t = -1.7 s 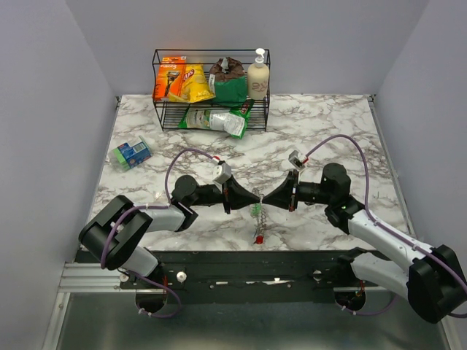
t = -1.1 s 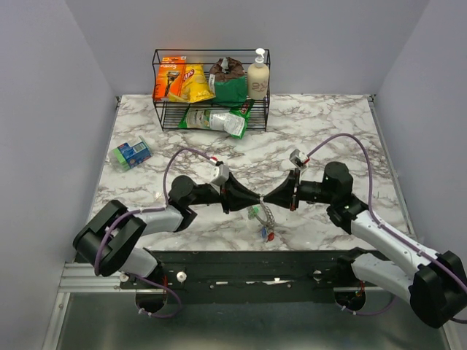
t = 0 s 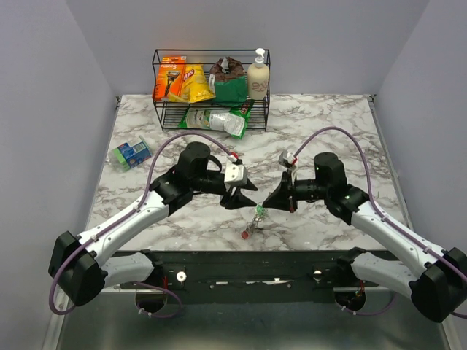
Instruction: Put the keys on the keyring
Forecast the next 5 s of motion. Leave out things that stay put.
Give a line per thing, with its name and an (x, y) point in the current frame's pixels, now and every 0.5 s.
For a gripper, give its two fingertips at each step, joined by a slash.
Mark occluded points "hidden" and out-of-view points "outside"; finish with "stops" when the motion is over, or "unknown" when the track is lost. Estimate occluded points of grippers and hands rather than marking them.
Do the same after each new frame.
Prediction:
large metal keyring disc: (259, 214) (258, 215) (258, 215) (258, 216) (258, 217) (259, 217) (259, 217) (262, 212) (260, 208) (253, 207) (251, 204)
key with red tag: (245, 235) (250, 242) (255, 247) (255, 248) (252, 249) (252, 248) (252, 248) (257, 244) (260, 239) (257, 236) (254, 231)
key with blue tag: (248, 230) hidden hidden hidden hidden hidden hidden (250, 236) (249, 232) (243, 230) (232, 230)
robot's left gripper: (258, 190)/(257, 204) (255, 202)/(254, 213) (256, 205)/(255, 211) (257, 209)/(256, 212) (258, 212)/(258, 212) (258, 212)/(258, 212) (258, 212)/(258, 212) (264, 205)/(264, 205) (271, 199)/(271, 199) (267, 198)/(267, 198) (258, 198)/(258, 198)
robot's right gripper: (263, 204)/(263, 204) (260, 209)/(260, 209) (259, 209)/(259, 209) (259, 210)/(259, 210) (258, 211)/(258, 211) (258, 211)/(258, 211) (255, 208)/(259, 195) (258, 199)/(269, 186) (275, 186)/(290, 180) (286, 181)/(302, 179) (291, 180)/(307, 180)

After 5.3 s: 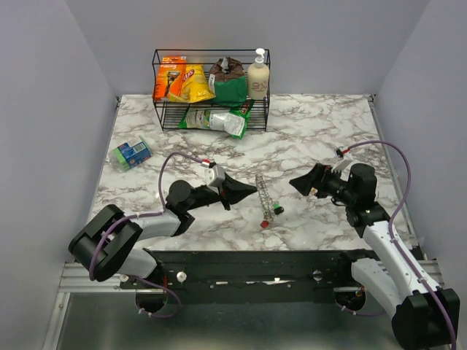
large metal keyring disc: (264, 197) (252, 196) (248, 205) stops
key with green tag: (276, 206) (244, 203) (247, 213) (253, 212) (253, 213) (254, 214) stops
key with red tag: (265, 224) (255, 225) (254, 232) (266, 225) (260, 229) (254, 233) (248, 231) (245, 232) (247, 232) stops
key with blue tag: hidden (248, 217) (247, 229) (255, 225) (253, 228) (249, 227) stops
robot's left gripper: (257, 188)/(257, 188) (255, 187)/(255, 187) (251, 195)/(251, 195) stops
robot's right gripper: (292, 180)/(307, 181) (295, 182)/(312, 183) (306, 183)/(325, 191) (319, 184)/(333, 194) (313, 187)/(321, 195) (315, 189)/(320, 194) (315, 188)/(320, 192) (315, 188)/(317, 190) stops

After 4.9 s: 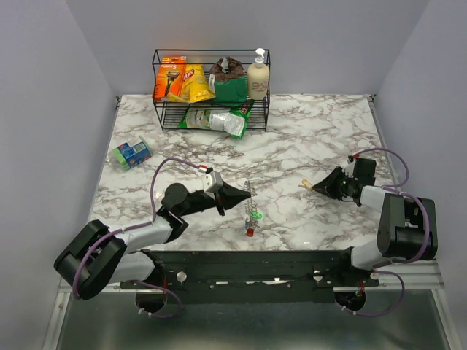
key with green tag: (257, 215) (257, 215) (257, 215) (256, 215) (256, 214) (253, 214) (250, 213) (250, 213) (250, 213) (248, 214) (245, 214)
key with yellow tag: (306, 185) (306, 185) (306, 185) (306, 184) (306, 183) (301, 181) (293, 179) (281, 188) (269, 198) (264, 206) (264, 208)
key with red tag: (250, 232) (250, 232) (250, 233) (248, 233) (247, 233) (243, 230) (238, 228) (238, 228) (239, 228) (239, 230) (243, 230)
key with blue tag: (247, 225) (247, 225) (247, 225) (246, 226) (245, 227) hidden hidden hidden hidden hidden (238, 223)
robot's right gripper: (314, 187)/(316, 189) (315, 186)/(316, 188) (315, 186)/(316, 187) (315, 188)/(316, 189) (314, 187)/(314, 187) (314, 177)/(314, 177) (300, 170)/(300, 170) (287, 177)/(287, 177) (273, 190)/(273, 190) (266, 195)/(266, 195) (267, 199)/(267, 199)

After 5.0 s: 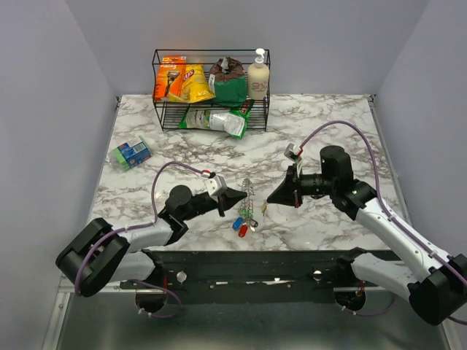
large metal keyring disc: (247, 201) (251, 202) (240, 206) (255, 204) (257, 203) (255, 203) (250, 199) (248, 205) stops
key with green tag: (245, 214) (243, 214) hidden (265, 207) (268, 210) (268, 208) (249, 205) (244, 221) (241, 224) stops
key with yellow tag: (264, 208) (266, 206) (265, 208) (264, 208) (264, 209) (263, 209) (261, 209) (259, 212) (257, 208) (254, 205) (253, 205)
key with red tag: (243, 230) (250, 230) (239, 230) (250, 233) (250, 230) (252, 232) (250, 227) (252, 232) stops
key with blue tag: (238, 223) (239, 226) (225, 233) (244, 227) (249, 225) (251, 226) (248, 222) (248, 228) (248, 232) stops
key with black tag: (253, 224) (260, 219) hidden (263, 218) (261, 219) (262, 219) hidden hidden hidden hidden hidden
robot's left gripper: (247, 194)/(247, 194) (256, 195)/(256, 195) (254, 201)/(254, 201) (253, 194)/(253, 194) (255, 194)/(255, 194) (254, 194)/(254, 194) (252, 190)/(252, 190) (249, 195)/(249, 195) stops
robot's right gripper: (267, 199)/(267, 199) (269, 197)/(269, 197) (268, 198)/(268, 198) (268, 200)/(268, 200) (268, 200)/(268, 200) (266, 201)/(266, 201) (264, 201)/(264, 201) (260, 204)/(260, 204) (257, 200)/(257, 200) (255, 195)/(255, 195) (254, 196)/(254, 196)

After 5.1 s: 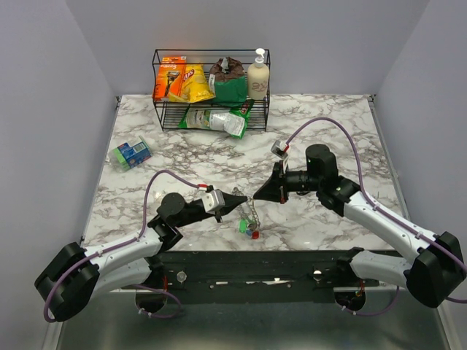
key with yellow tag: (252, 205) (252, 206) (252, 206) (252, 207) (252, 209) (252, 212) (252, 214) stops
key with red tag: (255, 235) (252, 235) (251, 236) (248, 236) (249, 236) (249, 236) (248, 237) (247, 239) stops
key with blue tag: (250, 233) (247, 232) (245, 232) (243, 231) (244, 232) (244, 232) (243, 232) (241, 232) stops
robot's right gripper: (254, 196)/(254, 196) (253, 197)/(253, 197) (252, 198)/(252, 198) (252, 198)/(252, 198) (252, 201)/(252, 201) (252, 203)/(252, 202) (253, 211)/(255, 202) (256, 216)/(262, 200) (257, 214)/(264, 198) (258, 221)/(259, 206) (255, 224)/(256, 209)

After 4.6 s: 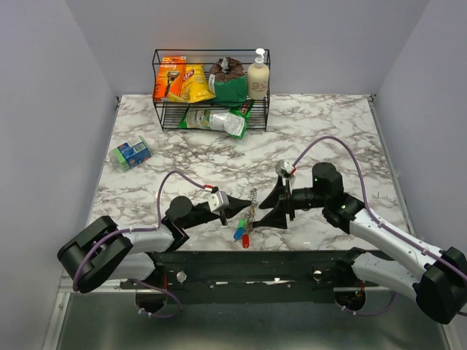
large metal keyring disc: (251, 210) (251, 210) (249, 211) (248, 212) (247, 213) (248, 214) (248, 216) (249, 216) (253, 216) (257, 218) (258, 219)
key with yellow tag: (251, 215) (251, 216) (250, 216) (250, 217) (250, 217) (251, 218) (252, 219) (253, 219) (256, 219) (260, 220) (262, 221)
key with red tag: (246, 241) (245, 241) (248, 241) (254, 239) (258, 237) (257, 239) (254, 243) (256, 243) (259, 241) (260, 244) (261, 246)
key with blue tag: (239, 233) (238, 234) (240, 235) (246, 236) (250, 236) (249, 237) (247, 240) (248, 240) (250, 238) (252, 239) (253, 240)
key with black tag: (256, 224) (256, 224) (257, 224) (259, 222) (259, 223) (258, 224) (257, 227) (257, 227) (259, 228) (260, 232) (260, 233)
robot's left gripper: (252, 202)/(252, 202) (251, 202)/(251, 202) (251, 202)/(251, 202) (251, 203)/(251, 203) (251, 203)/(251, 203) (251, 204)/(251, 204) (251, 205)/(251, 205) (251, 205)/(251, 205) (252, 197)/(253, 203) (253, 193)/(255, 205) (253, 210)/(252, 222)
robot's right gripper: (258, 223)/(259, 207) (255, 223)/(256, 209) (253, 216)/(255, 201) (250, 213)/(253, 200) (250, 210)/(252, 201) (251, 211)/(252, 204) (251, 208)/(251, 208) (252, 208)/(252, 208) (255, 206)/(255, 206) (259, 209)/(259, 209) (261, 211)/(261, 211)

